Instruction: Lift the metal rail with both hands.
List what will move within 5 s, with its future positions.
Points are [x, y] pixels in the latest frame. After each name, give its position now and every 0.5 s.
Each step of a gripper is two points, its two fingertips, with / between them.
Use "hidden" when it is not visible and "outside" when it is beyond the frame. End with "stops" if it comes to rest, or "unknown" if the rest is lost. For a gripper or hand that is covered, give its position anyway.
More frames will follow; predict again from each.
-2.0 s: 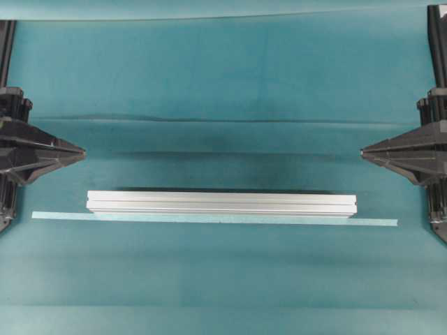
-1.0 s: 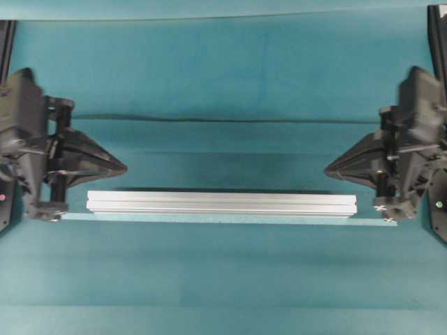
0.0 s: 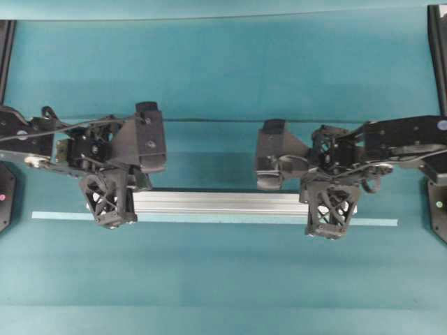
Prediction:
silver metal rail: [221, 204] [221, 204] [221, 204] [221, 204] [221, 204] [221, 204] [221, 204] [221, 204] [223, 203] [223, 197] [222, 184]
robot's left gripper: [160, 188]/[160, 188] [161, 188]/[160, 197] [163, 172]/[162, 216] [162, 178]/[161, 222] [164, 185]/[162, 227] [165, 188]/[163, 229] [167, 201]/[166, 216] [167, 201]/[166, 216] [163, 200]/[162, 216] [158, 193]/[158, 210] [157, 177]/[157, 195]
robot's right gripper: [300, 203]/[300, 201] [297, 203]/[298, 200] [293, 223]/[294, 181] [290, 227]/[291, 183] [289, 231]/[290, 189] [288, 233]/[289, 191] [288, 217]/[290, 199] [288, 217]/[290, 200] [292, 218]/[294, 201] [297, 211]/[299, 192] [304, 201]/[306, 181]

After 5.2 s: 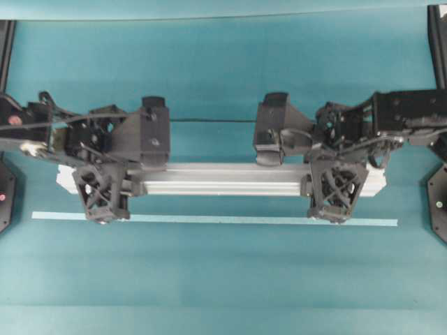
silver metal rail: [221, 179] [223, 164] [222, 147] [221, 130] [222, 121] [223, 117] [226, 131] [224, 151] [222, 172] [221, 186] [221, 192]
robot's left gripper: [154, 170]/[154, 188] [151, 156]/[151, 176] [147, 137]/[147, 159] [141, 120]/[140, 144] [142, 110]/[142, 136] [143, 109]/[143, 135] [151, 124]/[151, 148] [156, 152]/[156, 172] [164, 169]/[163, 187] [161, 180]/[161, 197] [162, 187]/[162, 203]
robot's right gripper: [304, 197]/[306, 176] [313, 185]/[315, 163] [325, 171]/[328, 147] [328, 156]/[331, 129] [331, 148]/[335, 120] [331, 146]/[335, 119] [328, 160]/[332, 135] [307, 183]/[312, 161] [298, 195]/[302, 176] [291, 202]/[295, 184] [289, 208]/[293, 190]

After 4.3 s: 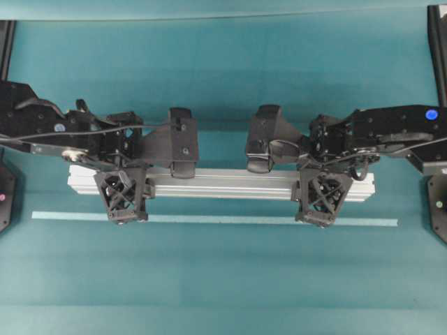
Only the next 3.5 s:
silver metal rail: [221, 184] [221, 190] [221, 196] [221, 201] stops
robot's left gripper: [164, 176]/[164, 193] [162, 184]/[163, 200] [162, 189]/[162, 205] [163, 193]/[163, 209] [163, 196]/[163, 211] [164, 197]/[164, 213] [166, 197]/[166, 213] [159, 190]/[160, 229]
robot's right gripper: [293, 201]/[297, 182] [289, 205]/[293, 188] [289, 211]/[292, 194] [287, 216]/[290, 199] [288, 217]/[291, 200] [288, 217]/[292, 200] [289, 217]/[292, 200] [290, 227]/[299, 191]

